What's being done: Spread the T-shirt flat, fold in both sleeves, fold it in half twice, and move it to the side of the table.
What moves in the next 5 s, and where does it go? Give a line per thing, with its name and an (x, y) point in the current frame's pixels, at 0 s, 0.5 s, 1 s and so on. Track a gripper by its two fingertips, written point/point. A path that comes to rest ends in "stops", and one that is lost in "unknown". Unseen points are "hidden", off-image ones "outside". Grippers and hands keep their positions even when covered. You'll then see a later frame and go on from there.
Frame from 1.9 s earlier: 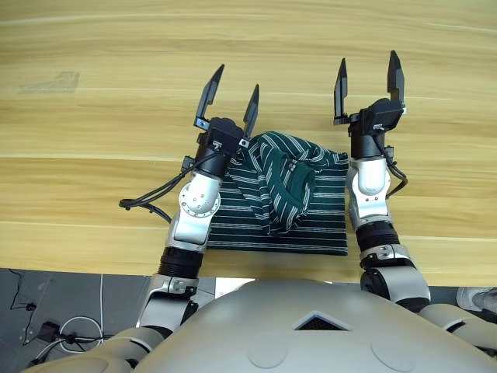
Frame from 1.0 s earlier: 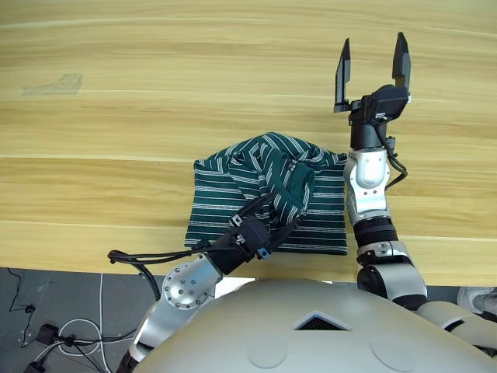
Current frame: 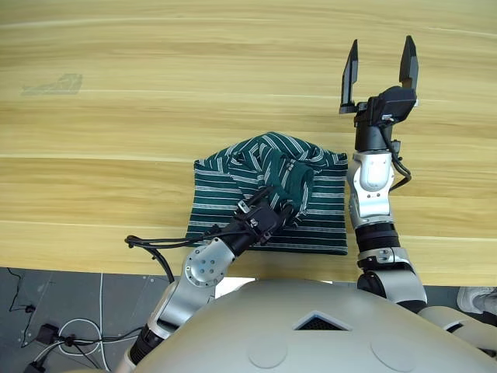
green striped T-shirt: (269, 199) (269, 199) (269, 199) (268, 195) (267, 192) (266, 191) (266, 191) (266, 191) (269, 142) (269, 50) (263, 26)
left gripper: (273, 187)/(293, 206) (282, 203)/(288, 207) (283, 207)/(289, 211) (262, 166)/(267, 169) (241, 125)/(246, 128) (234, 110)/(238, 113) (236, 113)/(240, 116) (237, 116)/(241, 118) outside outside outside
right gripper: (356, 39)/(408, 35) (357, 37)/(410, 33) (359, 33)/(413, 30) (344, 90)/(387, 77) (328, 147)/(361, 124) (317, 173)/(340, 151) (308, 178)/(322, 164) (298, 182)/(304, 178) outside outside outside

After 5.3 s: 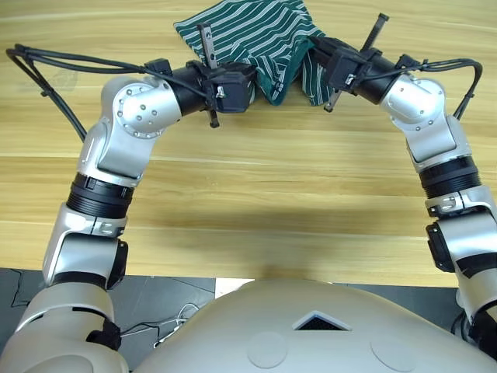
green striped T-shirt: (260, 45) (262, 118) (264, 148) (264, 150) (264, 150) (265, 150) (277, 153) stops
left gripper: (259, 72)/(260, 76) (238, 200)/(238, 204) (235, 233)/(235, 237) (243, 198)/(235, 241) (211, 116)/(214, 168) (217, 120)/(219, 169) (231, 138)/(232, 182) (182, 101)/(212, 152) (160, 145)/(196, 159) (163, 190)/(189, 176) (158, 190)/(183, 173)
right gripper: (308, 43)/(309, 37) (311, 188)/(311, 183) (308, 226)/(308, 222) (318, 235)/(320, 215) (332, 176)/(339, 136) (337, 177)/(342, 129) (363, 182)/(363, 134) (372, 133)/(399, 68) outside outside outside

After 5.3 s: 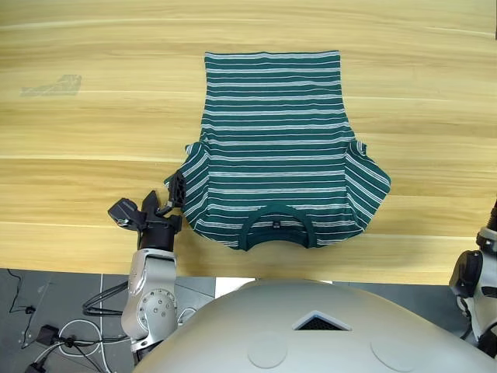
left gripper: (155, 190)/(179, 172) (158, 181)/(174, 172) (169, 180)/(172, 177) (172, 177)/(176, 175) (196, 167)/(199, 166) (222, 167)/(227, 169) (251, 176)/(261, 183) (235, 164)/(251, 172) (153, 120)/(173, 124) (130, 109)/(150, 111) (140, 113)/(159, 116)
right gripper: outside outside outside outside outside outside outside (423, 50)/(476, 38) (391, 151)/(423, 132) (376, 187)/(400, 168) (376, 180)/(394, 168)

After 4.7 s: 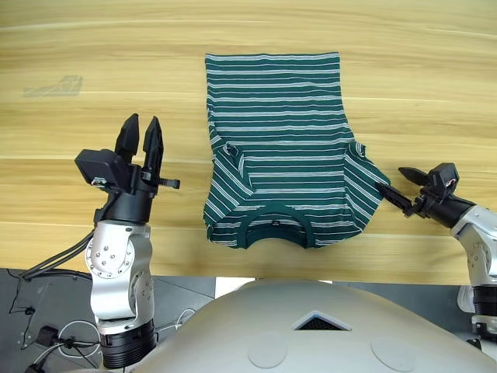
left gripper: (137, 113)/(155, 116) (143, 113)/(162, 115) (149, 112)/(168, 115) (159, 117)/(177, 121) (173, 124)/(191, 130) (182, 129)/(198, 134) stops
right gripper: (375, 183)/(398, 168) (377, 178)/(390, 168) (379, 172)/(382, 169) (354, 175)/(357, 172) (321, 189)/(323, 185) (312, 193)/(319, 181) (349, 179)/(358, 168) (355, 200)/(363, 188) (357, 202)/(364, 190) (356, 206)/(361, 195) (346, 218)/(349, 209)

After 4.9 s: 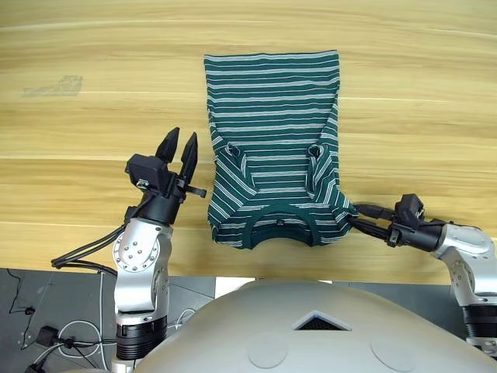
green striped T-shirt: (276, 149) (276, 150) (277, 152) (279, 155) (282, 159) stops
left gripper: (179, 127)/(195, 132) (185, 133)/(201, 138) (196, 143)/(212, 148) (203, 147)/(217, 154) (199, 147)/(214, 153) (180, 138)/(195, 147) (162, 152)/(172, 165) (212, 238)/(211, 244) (218, 225)/(215, 232) (221, 217)/(216, 235) (225, 210)/(220, 234)
right gripper: (346, 218)/(350, 206) (346, 222)/(347, 217) (350, 227)/(351, 222) (354, 230)/(355, 225) (361, 229)/(365, 218) (382, 192)/(404, 163) (393, 151)/(443, 104) (377, 226)/(378, 199) (373, 228)/(377, 200) (371, 229)/(375, 200) (360, 232)/(362, 206)

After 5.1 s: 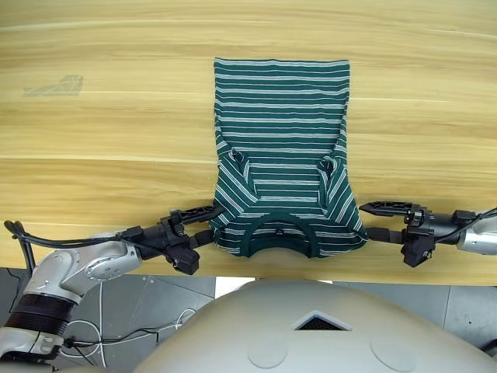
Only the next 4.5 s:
green striped T-shirt: (283, 159) (281, 163) (279, 167) (277, 170) (271, 166) (271, 138) (269, 124) (268, 126) (266, 127) (327, 115)
left gripper: (225, 209)/(221, 234) (212, 213)/(209, 232) (198, 217)/(197, 229) (188, 217)/(188, 224) (190, 199)/(190, 204) (204, 118)/(205, 124) (197, 78)/(200, 85) (163, 39)/(191, 42) (129, 0)/(182, 0) (128, 0)/(189, 14)
right gripper: (358, 232)/(359, 207) (357, 238)/(358, 219) (356, 243)/(357, 231) (357, 239)/(358, 233) (364, 200)/(365, 194) (338, 121)/(339, 116) (345, 90)/(346, 84) (335, 95)/(341, 71) (325, 99)/(336, 58) (381, 103)/(398, 66)

